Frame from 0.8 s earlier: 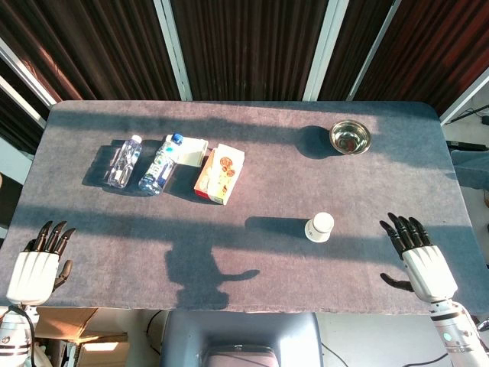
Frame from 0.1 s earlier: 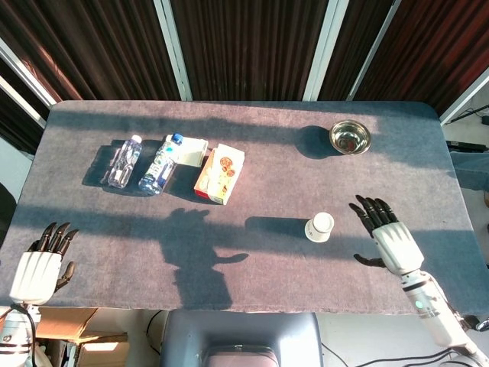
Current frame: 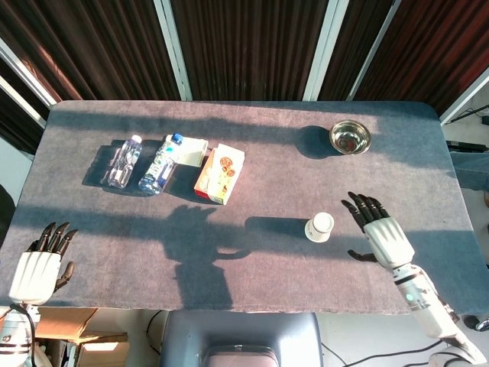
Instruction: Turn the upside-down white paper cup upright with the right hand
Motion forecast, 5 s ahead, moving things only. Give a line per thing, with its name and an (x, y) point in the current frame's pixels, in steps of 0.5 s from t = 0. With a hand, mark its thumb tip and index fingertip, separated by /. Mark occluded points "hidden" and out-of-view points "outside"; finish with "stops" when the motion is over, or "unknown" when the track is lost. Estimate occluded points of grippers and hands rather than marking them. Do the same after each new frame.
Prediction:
white paper cup: (319, 228) (319, 228) (318, 226) (316, 225) (306, 233) (304, 245) (304, 246) (304, 245) (301, 244) (298, 247) (299, 249)
left robot hand: (72, 262)/(77, 229) (69, 261)/(73, 229) (67, 261)/(71, 229) (66, 261)/(70, 230) stops
right robot hand: (348, 252)/(342, 201) (331, 244)/(322, 201) (321, 237)/(313, 206) (317, 234)/(312, 210) (308, 242)/(304, 218) (312, 252)/(303, 229) (318, 260)/(302, 226) (317, 261)/(298, 226) (307, 255)/(293, 230) (303, 261)/(291, 232) (303, 265)/(289, 231)

